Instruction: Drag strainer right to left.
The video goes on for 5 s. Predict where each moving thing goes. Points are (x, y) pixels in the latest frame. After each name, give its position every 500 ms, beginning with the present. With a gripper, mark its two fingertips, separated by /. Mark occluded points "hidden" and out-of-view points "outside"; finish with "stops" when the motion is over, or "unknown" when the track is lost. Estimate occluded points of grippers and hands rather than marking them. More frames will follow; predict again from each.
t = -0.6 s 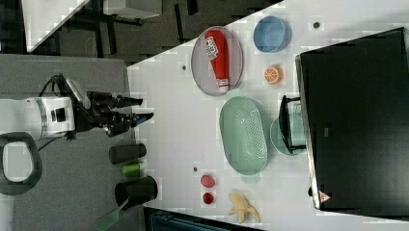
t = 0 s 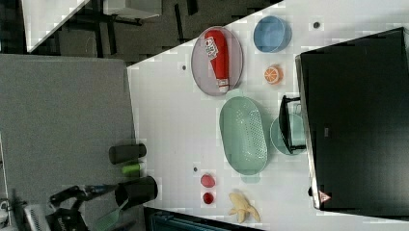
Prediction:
green oval strainer: (243, 136) (243, 136) (243, 136) (244, 136) (242, 136) (234, 136) (226, 135) (213, 135) (201, 135) (190, 135) (182, 137)
black robot gripper: (118, 186)/(134, 224) (163, 161)/(175, 194) (209, 136)/(217, 164) (234, 125)/(239, 151) (240, 124)/(243, 150) (230, 124)/(234, 148) (221, 123)/(225, 147) (210, 124)/(213, 147) (199, 125)/(201, 147) (188, 125)/(190, 148) (181, 127)/(183, 149)

